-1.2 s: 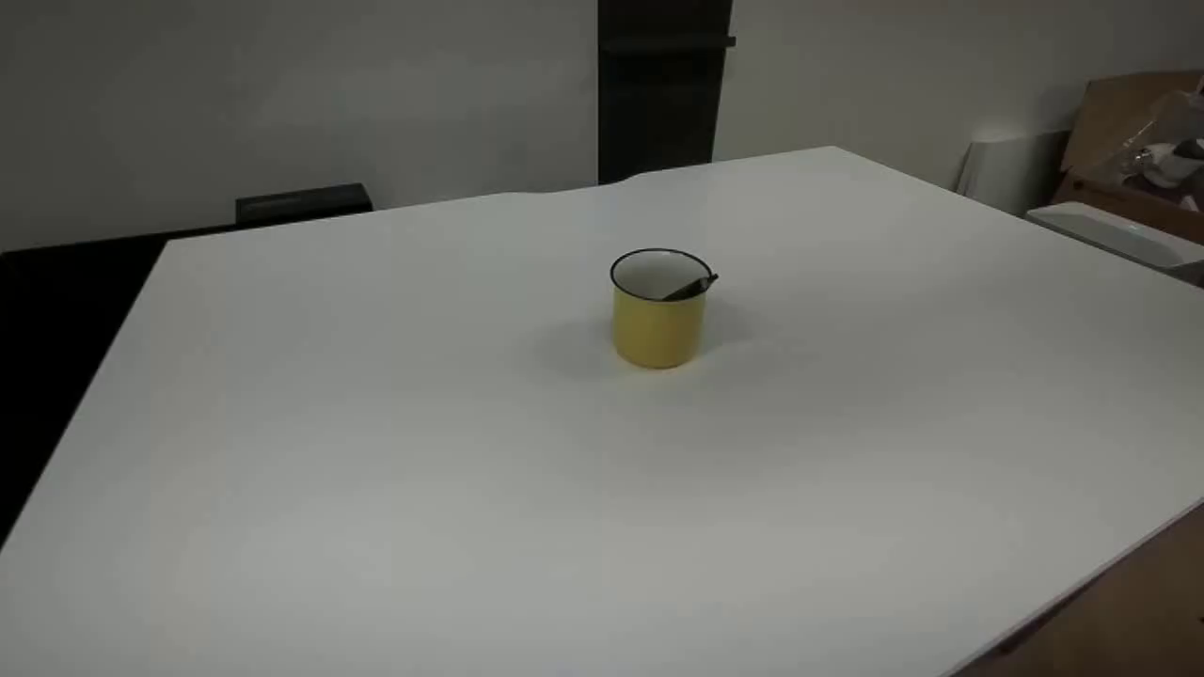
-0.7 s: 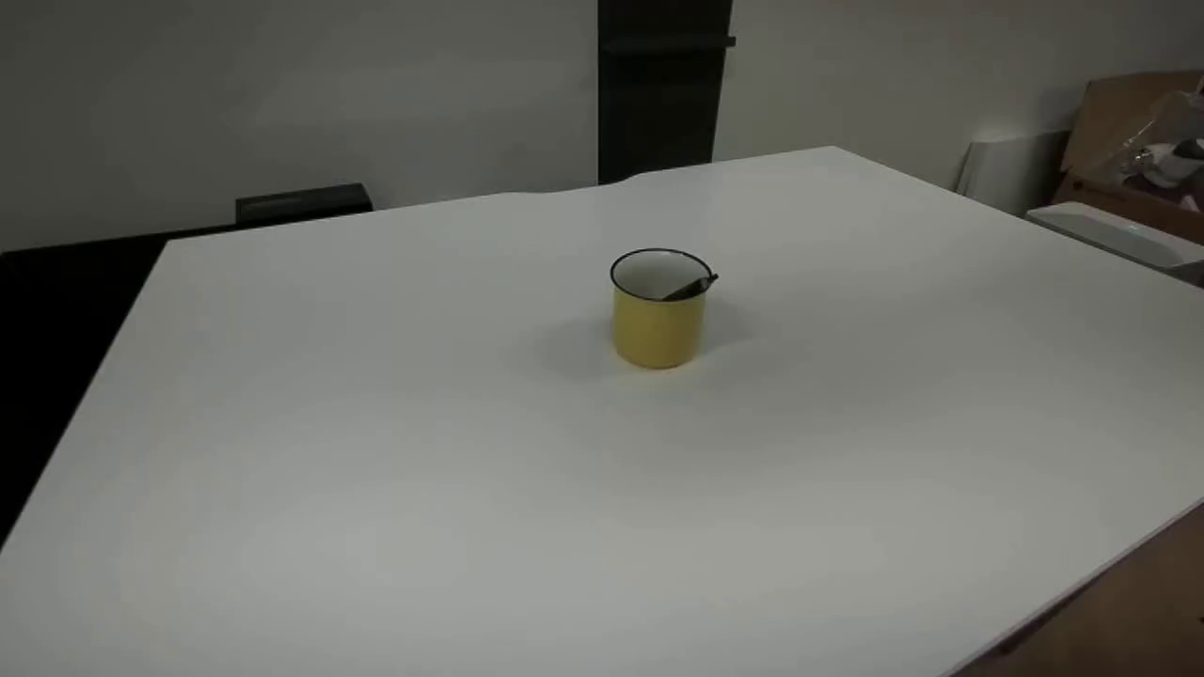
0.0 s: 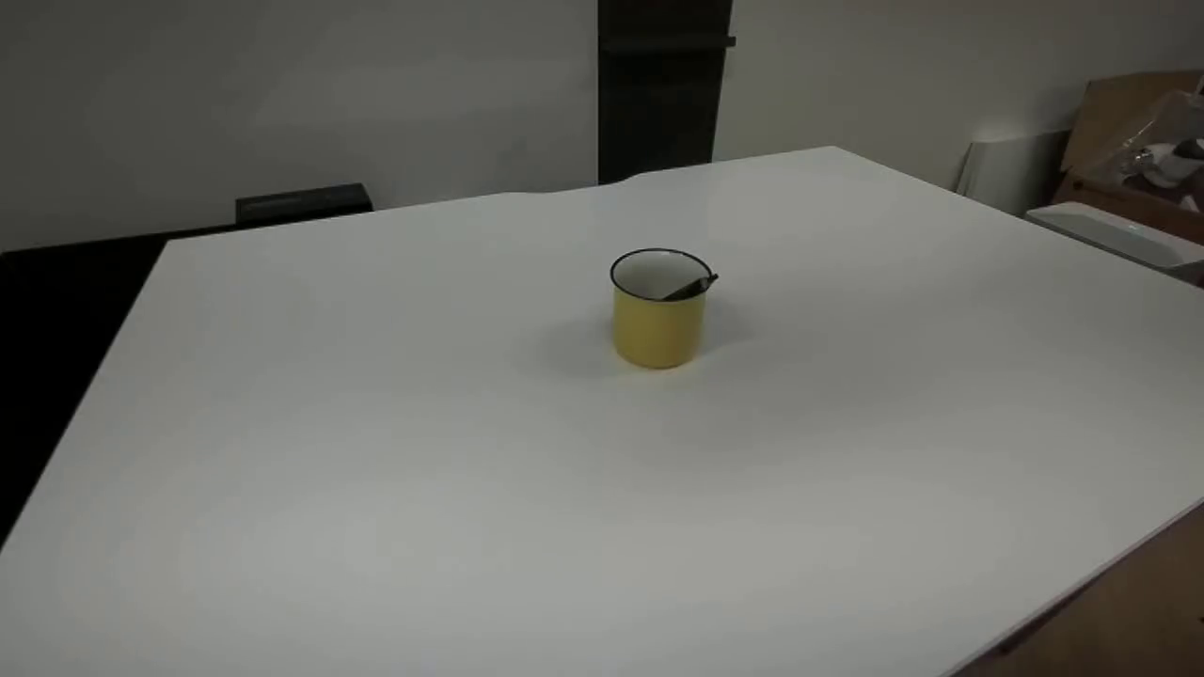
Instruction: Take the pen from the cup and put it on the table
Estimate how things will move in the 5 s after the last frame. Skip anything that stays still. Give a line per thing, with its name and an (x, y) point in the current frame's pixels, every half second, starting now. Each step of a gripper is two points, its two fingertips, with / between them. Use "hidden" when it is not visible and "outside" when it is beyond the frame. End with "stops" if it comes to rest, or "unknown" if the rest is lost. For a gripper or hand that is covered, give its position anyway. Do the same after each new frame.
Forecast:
black pen: (672, 301) (672, 301) (672, 301) (672, 301) (672, 301) (672, 301) (672, 301) (671, 299) (669, 288) (669, 247) (697, 135)
gripper: outside (924, 93)/(821, 106) (819, 171)/(737, 182) (764, 211)/(687, 227) (767, 215)/(695, 239) (767, 241)/(699, 271) (752, 263)/(686, 295) (725, 286)/(692, 303) (707, 286)/(695, 293) (708, 247)/(695, 253) (737, 103)/(725, 112)

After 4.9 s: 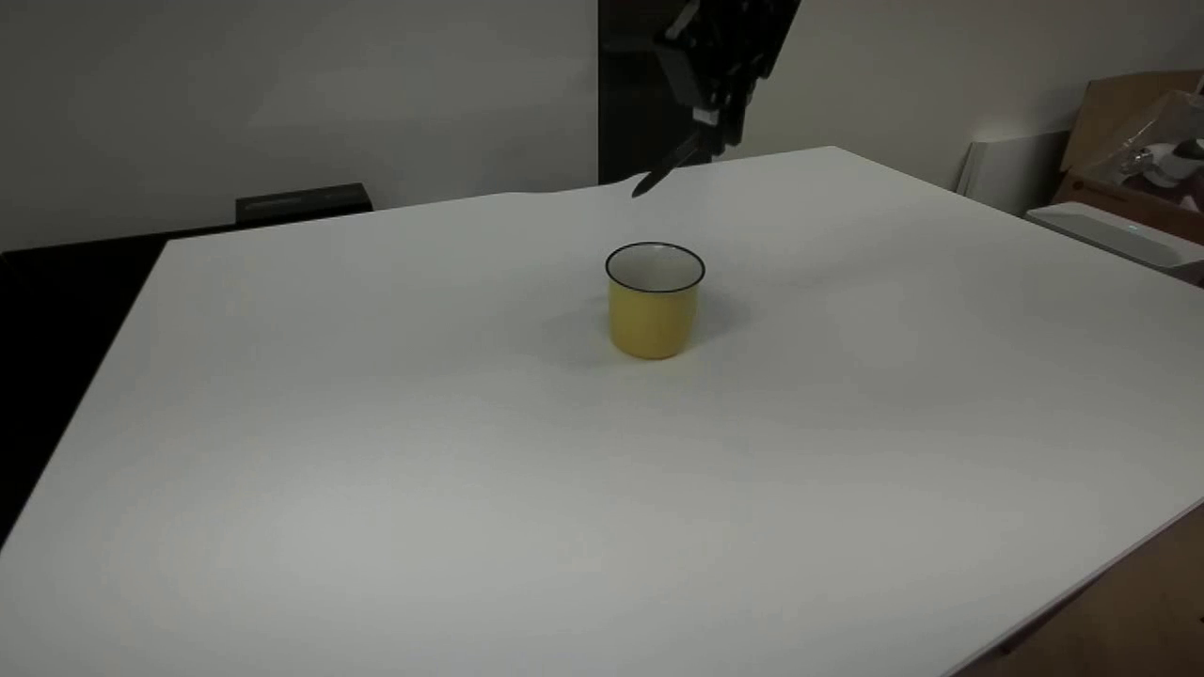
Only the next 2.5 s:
black pen: (675, 160) (757, 77) (820, 152) (829, 204) (800, 300) (781, 331)
gripper: (722, 145)/(710, 153) (815, 54)/(802, 66) (868, 152)/(852, 160) (879, 212)/(865, 214) (845, 325)/(833, 327) (831, 353)/(810, 357)

